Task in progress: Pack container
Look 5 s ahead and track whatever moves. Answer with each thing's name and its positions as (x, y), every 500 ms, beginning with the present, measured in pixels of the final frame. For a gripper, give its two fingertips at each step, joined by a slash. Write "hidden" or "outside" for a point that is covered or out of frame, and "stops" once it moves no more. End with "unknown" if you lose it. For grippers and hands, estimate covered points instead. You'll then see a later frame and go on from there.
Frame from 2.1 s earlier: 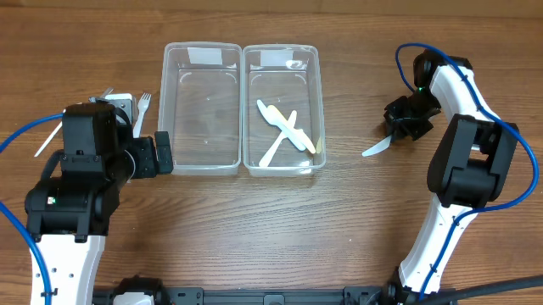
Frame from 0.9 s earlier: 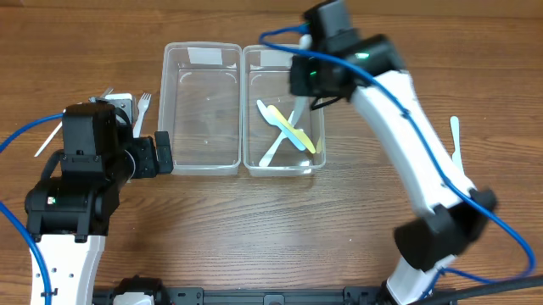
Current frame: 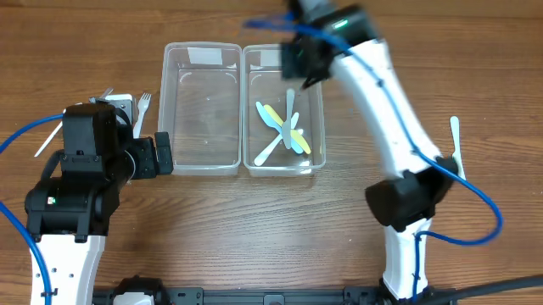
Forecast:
robot's right gripper: (290, 62)/(314, 63) (483, 38)/(524, 64) (474, 101)/(511, 120) (455, 122)/(493, 131) (447, 126)/(484, 132) (435, 132)/(469, 136) (433, 131)/(465, 134) (441, 128)/(461, 129) (446, 128)/(456, 128) stops

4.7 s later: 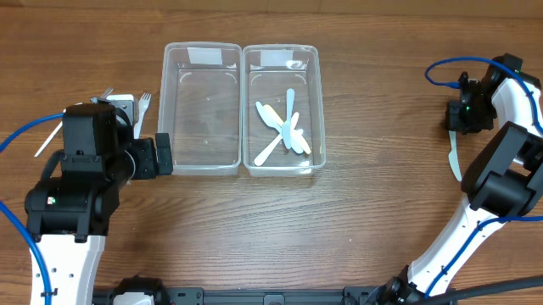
mint green plastic knife: (454, 149) (451, 139) (385, 126) (318, 114) (309, 126) (302, 134) (304, 124) stops
robot's left gripper: (113, 145)/(165, 143) (113, 145)/(165, 143) (113, 140)/(164, 137) (113, 140)/(164, 138) (113, 141)/(164, 138) (113, 141)/(165, 138) (113, 141)/(165, 139) (108, 152)/(161, 150) (102, 193)/(156, 191) (85, 168)/(132, 162) (96, 165)/(136, 165)
robot's right gripper: (448, 128)/(454, 128) (449, 117)/(455, 118) (430, 53)/(438, 55) (316, 74)/(323, 75) (297, 115)/(303, 115) (288, 107)/(306, 107) (302, 34)/(349, 30) (454, 63)/(502, 88) (406, 133)/(449, 153) (395, 137)/(437, 157) (395, 136)/(437, 156)

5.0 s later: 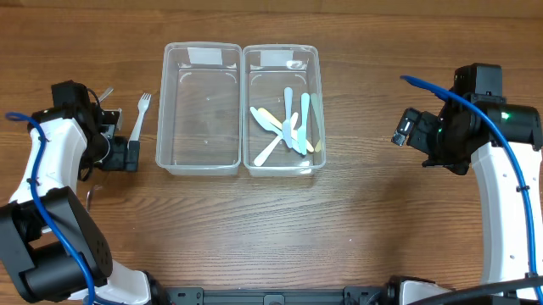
wide-handled metal fork: (103, 178) (103, 178) (103, 178) (103, 178) (105, 178) (108, 178) (100, 155) (137, 111) (209, 87) (212, 97) (215, 108)
robot's left gripper: (96, 165)/(136, 165) (103, 168)/(141, 174) (95, 175)/(131, 178) (98, 173)/(130, 176) (111, 173)/(119, 174) (116, 173)/(116, 173) (114, 169)/(114, 169) (139, 70)/(139, 70) (217, 79)/(217, 79) (205, 84)/(228, 88) (82, 41)/(121, 37)

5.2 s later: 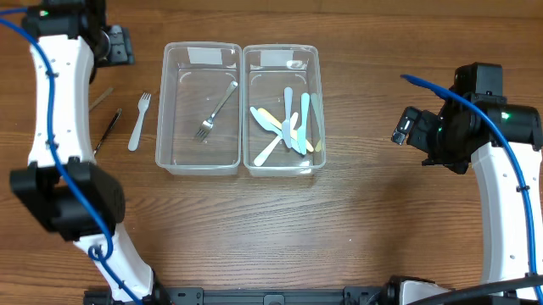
pale plastic fork: (139, 121) (139, 121) (139, 121) (139, 121) (140, 122) (155, 106) (179, 80) (206, 121) (220, 132) stops
robot's left gripper: (90, 59)/(125, 55) (125, 95)/(154, 94) (133, 107)/(161, 108) (139, 108)/(156, 109) (143, 108)/(151, 108) (135, 96)/(143, 96) (179, 53)/(189, 54) (205, 97)/(218, 99) (174, 70)/(200, 74) (97, 125)/(144, 124) (67, 148)/(113, 139)

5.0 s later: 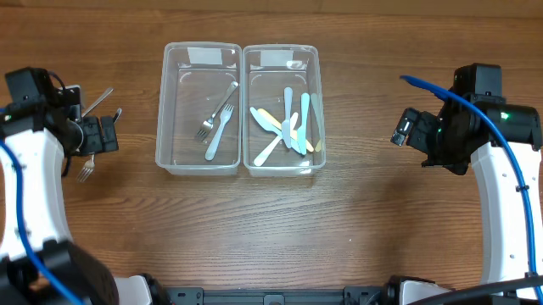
slim dark metal fork: (100, 146) (100, 146) (100, 146) (106, 146) (104, 114) (100, 73) (198, 85) (209, 108) (208, 118) stops
robot's left gripper: (67, 148)/(113, 139) (87, 143)/(126, 149) (94, 149)/(130, 155) (110, 153)/(114, 154) (111, 153)/(112, 153) (100, 76)/(100, 76) (201, 92)/(201, 92) (207, 110)/(218, 112) (108, 51)/(162, 59) (26, 88)/(75, 79) (74, 113)/(112, 106)

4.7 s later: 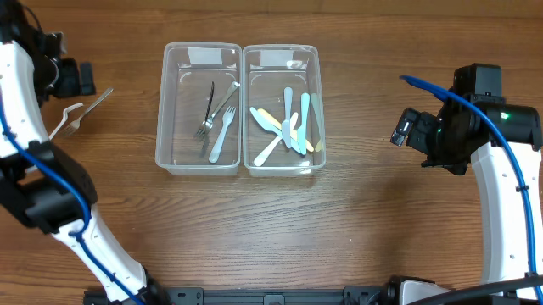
slim silver metal fork: (87, 114) (87, 114) (87, 114) (87, 114) (87, 114) (87, 113) (93, 113) (99, 113) (101, 115) (149, 86) (188, 98)
robot's left gripper: (52, 98)/(95, 91) (74, 110)/(112, 104) (73, 107)/(110, 103) (73, 107)/(110, 104) (80, 118)/(116, 114) (80, 113)/(115, 111) (92, 115)/(115, 115) (101, 120)/(106, 120) (104, 123)/(104, 123) (137, 66)/(137, 66) (206, 94)/(206, 94)

